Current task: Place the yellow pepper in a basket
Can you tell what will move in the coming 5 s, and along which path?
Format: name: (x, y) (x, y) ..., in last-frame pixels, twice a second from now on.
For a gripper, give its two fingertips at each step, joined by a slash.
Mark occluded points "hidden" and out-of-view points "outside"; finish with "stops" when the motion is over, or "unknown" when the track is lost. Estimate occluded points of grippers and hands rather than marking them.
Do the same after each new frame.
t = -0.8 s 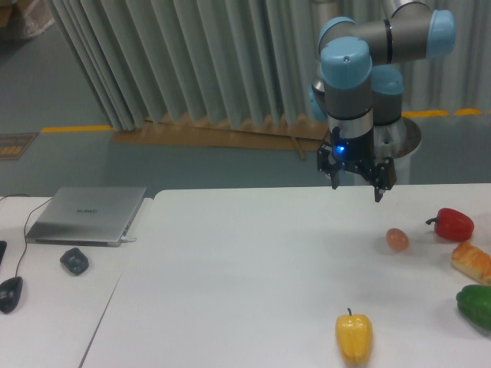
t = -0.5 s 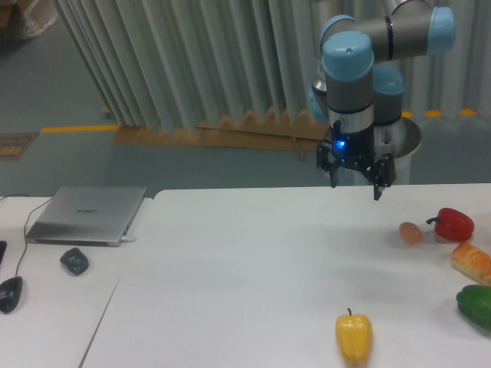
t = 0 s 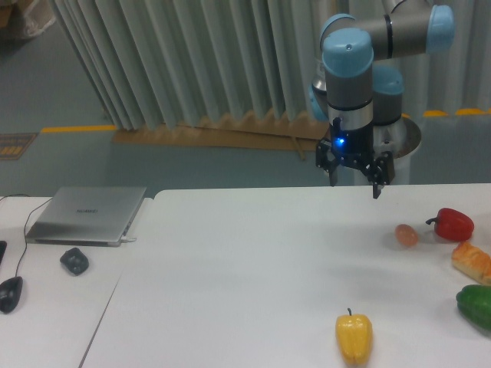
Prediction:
gripper: (377, 198)/(336, 188) (377, 199)/(336, 189) (377, 200)/(336, 190) (377, 199)/(336, 189) (403, 201)/(357, 196) (440, 240)/(387, 248) (416, 270)/(367, 284) (380, 294)/(336, 309) (376, 313)/(332, 324) (379, 323)/(335, 333) (381, 324)/(338, 335)

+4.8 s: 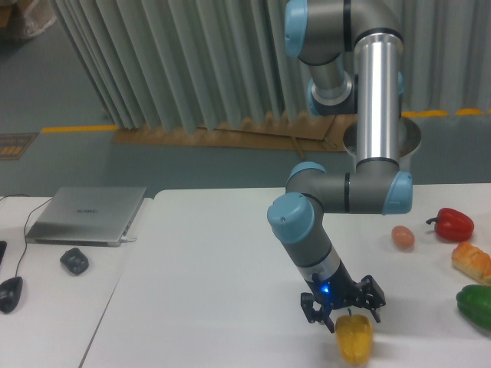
yellow bell pepper: (354, 337) (357, 338) (361, 339) (365, 339) (373, 317) (416, 285) (471, 260) hidden hidden hidden hidden
gripper: (380, 324)/(338, 335) (380, 327)/(343, 336) (389, 328)/(347, 341) (387, 333)/(350, 344) (383, 322)/(356, 329) (427, 282)/(397, 282) outside/(477, 257) outside outside outside outside

